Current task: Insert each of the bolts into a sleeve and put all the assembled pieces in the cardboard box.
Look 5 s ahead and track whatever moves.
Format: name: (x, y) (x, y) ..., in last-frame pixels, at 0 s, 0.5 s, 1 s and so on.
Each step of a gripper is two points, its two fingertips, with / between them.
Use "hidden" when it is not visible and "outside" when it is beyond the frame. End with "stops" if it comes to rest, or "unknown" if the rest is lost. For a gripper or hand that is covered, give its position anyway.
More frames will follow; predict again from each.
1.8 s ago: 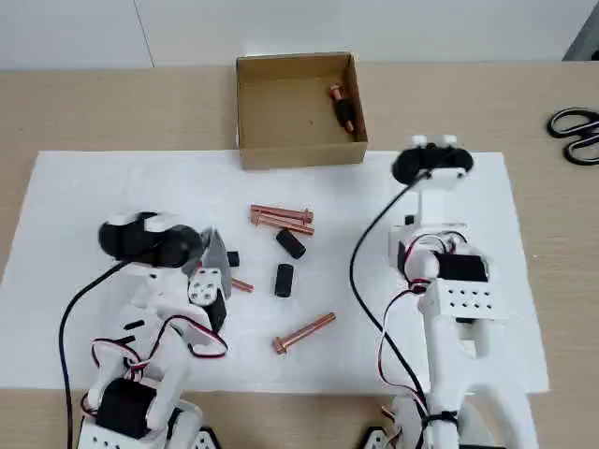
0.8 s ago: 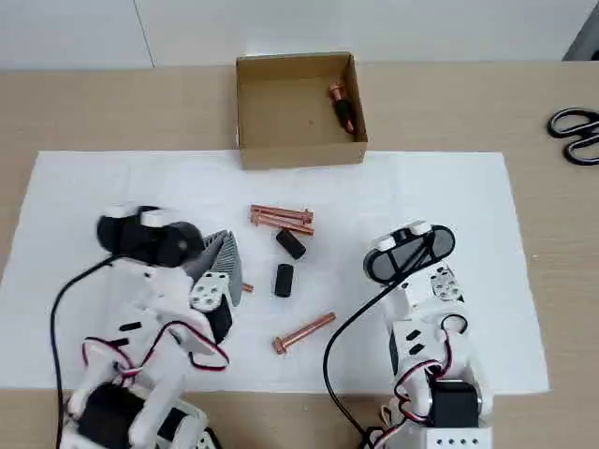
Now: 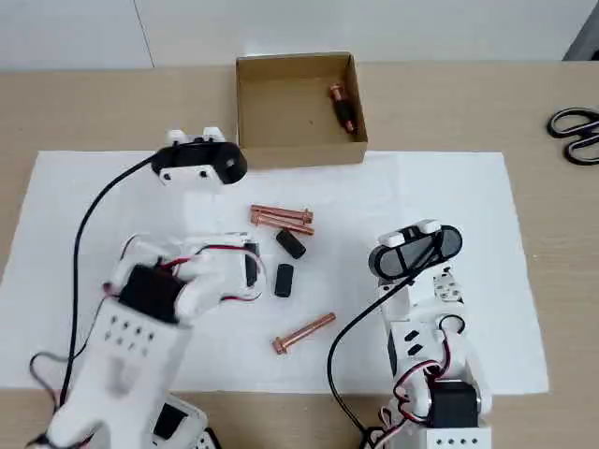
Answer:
copper bolt: hidden (222, 278) (222, 278) (222, 278) (222, 278) (222, 278) (222, 278) (221, 275) (220, 279) (214, 287) (211, 294)
left gripper: (217, 241)/(225, 243) (223, 236)/(230, 238) (195, 251)/(202, 247) (197, 292)/(207, 294) (206, 283)/(214, 284) (212, 289)/(246, 266) (212, 290)/(247, 259) (207, 299)/(240, 268) (204, 306)/(232, 279) (205, 299)/(218, 287) (201, 301)/(213, 293)

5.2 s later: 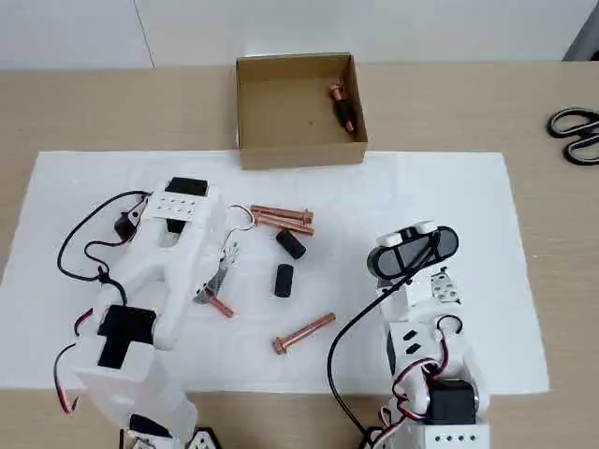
copper bolt: (210, 297) (213, 294) (228, 280) (255, 208) (267, 158) (258, 134) (294, 155) (314, 173) (324, 187) (326, 191) (331, 193)
black sleeve: hidden hidden hidden hidden (349, 231) (335, 223) (334, 220) hidden hidden hidden hidden
left gripper: (199, 302)/(211, 296) (203, 299)/(214, 292) (220, 283)/(232, 277) (248, 206)/(261, 202) (261, 158)/(276, 157) (252, 141)/(272, 142) (285, 154)/(306, 155) (305, 172)/(327, 175) (316, 188)/(336, 193) (317, 192)/(338, 197) (320, 191)/(342, 198)
right gripper: (398, 260)/(416, 254) (398, 260)/(416, 254) (398, 260)/(416, 254) (378, 253)/(397, 246) (339, 236)/(359, 226) (322, 224)/(345, 214) (320, 220)/(345, 209) stops

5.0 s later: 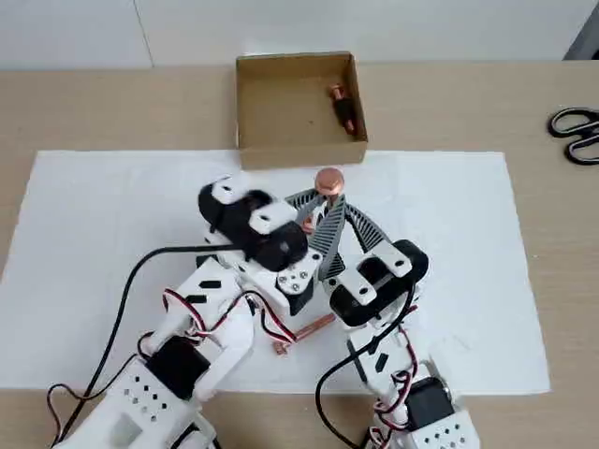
copper bolt: (330, 193) (333, 204) (335, 211) (335, 217) (354, 214) (453, 189) hidden hidden hidden hidden hidden
black sleeve: hidden (333, 218) (335, 220) (335, 223) (354, 220) (451, 195) hidden hidden hidden hidden hidden
left gripper: (320, 191)/(342, 197) (320, 199)/(346, 209) (308, 191)/(355, 216) (270, 134)/(313, 152) (214, 158)/(222, 162) (204, 189)/(211, 191) (212, 194)/(218, 195) stops
right gripper: (322, 216)/(346, 205) (322, 217)/(347, 207) (322, 218)/(348, 208) (322, 217)/(348, 206) (341, 214)/(367, 204) (443, 180)/(471, 178) (463, 137)/(488, 134) (390, 89)/(411, 83) (336, 89)/(354, 83) (326, 96)/(344, 90) (319, 103)/(336, 98)

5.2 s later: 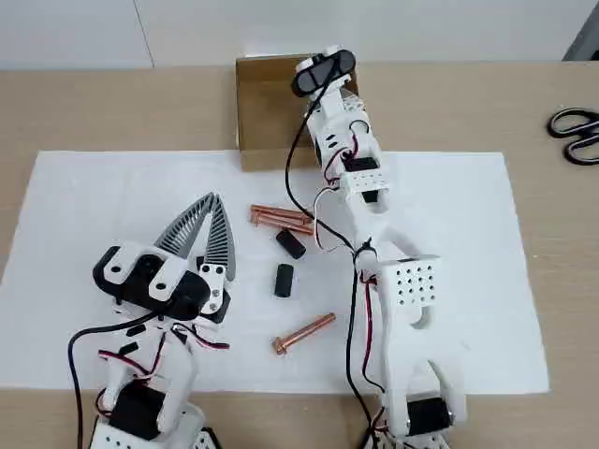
left gripper: (212, 194)/(218, 195) (212, 194)/(218, 195) (212, 194)/(218, 195) (212, 194)/(218, 195) (212, 194)/(218, 195) (212, 194)/(218, 195) (137, 211)/(144, 211) (138, 216)/(145, 216) stops
right gripper: (315, 107)/(333, 101) (314, 107)/(340, 98) (323, 90)/(349, 82) (330, 105)/(358, 97) (382, 150)/(412, 146) (337, 213)/(361, 206) (289, 234)/(312, 224) (282, 241)/(305, 229) (278, 245)/(299, 234) (279, 246)/(296, 237) (277, 244)/(294, 236)

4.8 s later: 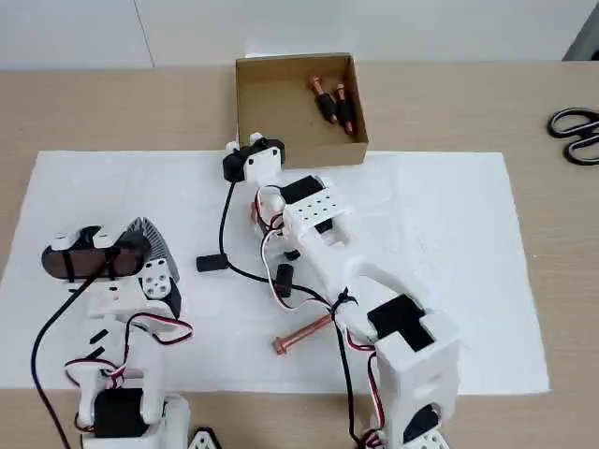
black sleeve: (287, 245) (292, 233) hidden hidden hidden hidden hidden hidden hidden hidden hidden
left gripper: (139, 219)/(145, 219) (139, 218)/(145, 218) (160, 216)/(167, 217) (181, 226)/(187, 227) (197, 236)/(204, 237) (229, 254)/(236, 257) (267, 280)/(275, 286) (295, 308)/(303, 319) (283, 334)/(296, 355) (279, 331)/(294, 359) (283, 329)/(297, 355)
right gripper: (278, 247)/(295, 239) (283, 235)/(300, 227) (341, 232)/(360, 226) (387, 238)/(407, 234) (408, 244)/(427, 242) (435, 249)/(454, 250) (464, 256)/(483, 260) (487, 262)/(505, 268) stops

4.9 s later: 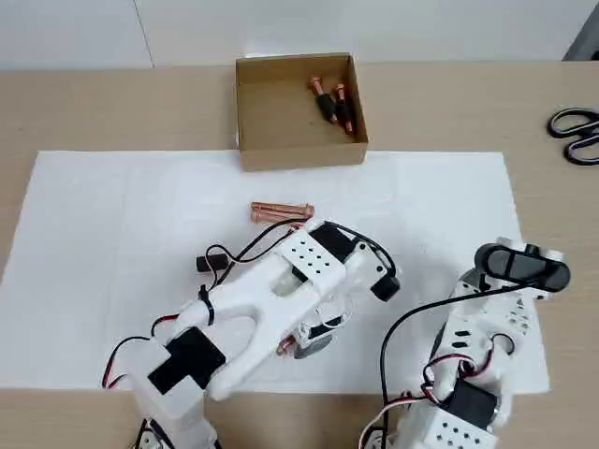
copper bolt: (303, 333) (302, 331) (317, 312) (244, 252) (185, 239) (155, 226) (168, 240) (173, 246) stops
left gripper: (283, 328)/(299, 356) (285, 334)/(293, 349) (300, 315)/(306, 326) (230, 254)/(239, 264) (158, 243)/(164, 255) (135, 228)/(140, 241) (139, 235)/(144, 258) (152, 223)/(162, 243) (153, 235)/(170, 240) (149, 247)/(169, 251) (143, 258)/(167, 265)
right gripper: (484, 264)/(503, 269) (484, 264)/(503, 269) (485, 263)/(503, 269) (485, 263)/(504, 268) (485, 263)/(504, 268) (485, 263)/(504, 268) (485, 263)/(504, 268) (485, 263)/(504, 268) (473, 258)/(492, 263) (466, 256)/(485, 261) (462, 255)/(481, 259)

